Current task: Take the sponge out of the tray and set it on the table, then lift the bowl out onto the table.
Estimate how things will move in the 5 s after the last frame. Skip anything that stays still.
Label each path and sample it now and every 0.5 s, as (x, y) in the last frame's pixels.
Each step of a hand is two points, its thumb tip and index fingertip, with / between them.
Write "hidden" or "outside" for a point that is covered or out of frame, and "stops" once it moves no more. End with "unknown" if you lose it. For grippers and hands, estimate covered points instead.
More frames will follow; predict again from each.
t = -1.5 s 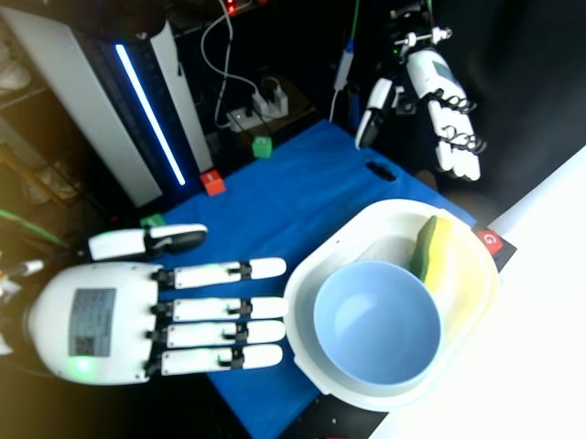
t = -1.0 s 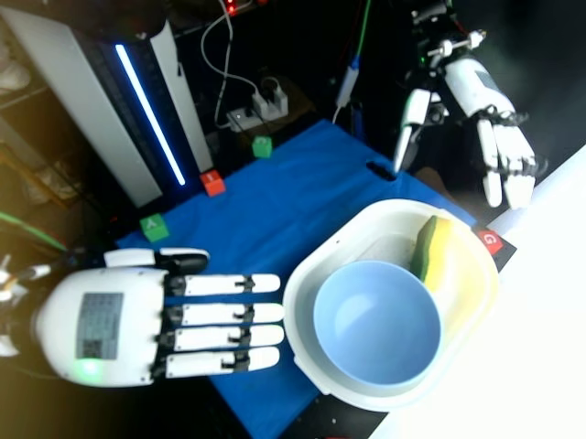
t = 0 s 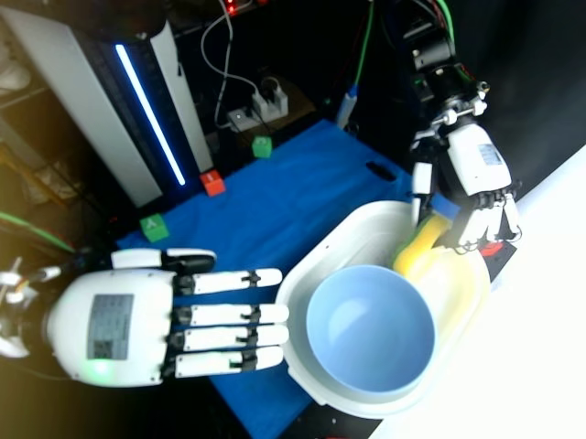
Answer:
yellow and green sponge: (424, 247) (400, 206) (375, 165) (317, 144) (326, 170) (324, 177) stops
left robot hand: (214, 259)/(281, 276) (214, 256)/(280, 275) (214, 252)/(279, 274) (213, 252)/(277, 271) (215, 250)/(278, 271) (214, 252)/(277, 275) (211, 246)/(284, 268) (271, 240)/(340, 255) (299, 267)/(371, 281) (319, 287)/(393, 296) (318, 291)/(390, 303)
right robot hand: (416, 226)/(460, 245) (398, 181)/(427, 200) (381, 135)/(394, 155) (330, 113)/(331, 138) (332, 145)/(340, 167) (321, 153)/(344, 184) (366, 130)/(444, 136) (363, 135)/(455, 148) (357, 141)/(448, 160) (355, 145)/(443, 166) (353, 145)/(439, 167)

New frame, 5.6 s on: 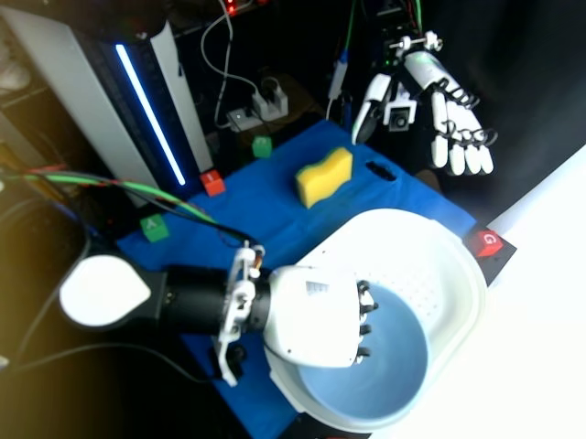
light blue bowl: (363, 350) (369, 333) (373, 301) (354, 250) (276, 190) (263, 201) (268, 245) (276, 246) (267, 254) stops
white perforated tray: (375, 320) (373, 321) (374, 325) (374, 325) (374, 325) (376, 327) (386, 337) (392, 340) stops
left robot hand: (313, 293)/(372, 307) (315, 292)/(363, 300) (315, 281)/(360, 284) (297, 246)/(339, 244) (230, 187)/(261, 187) (219, 185)/(247, 188) (226, 210)/(262, 218) (225, 197)/(283, 215) (188, 151)/(272, 163) (133, 142)/(201, 163) (107, 103)/(178, 116)
right robot hand: (354, 144)/(439, 166) (354, 143)/(439, 166) (355, 141)/(438, 165) (354, 139)/(438, 161) (350, 129)/(432, 147) (350, 125)/(430, 141) (350, 127)/(431, 143) (354, 131)/(431, 139) (347, 125)/(421, 129) (328, 98)/(409, 98) (337, 65)/(409, 80)

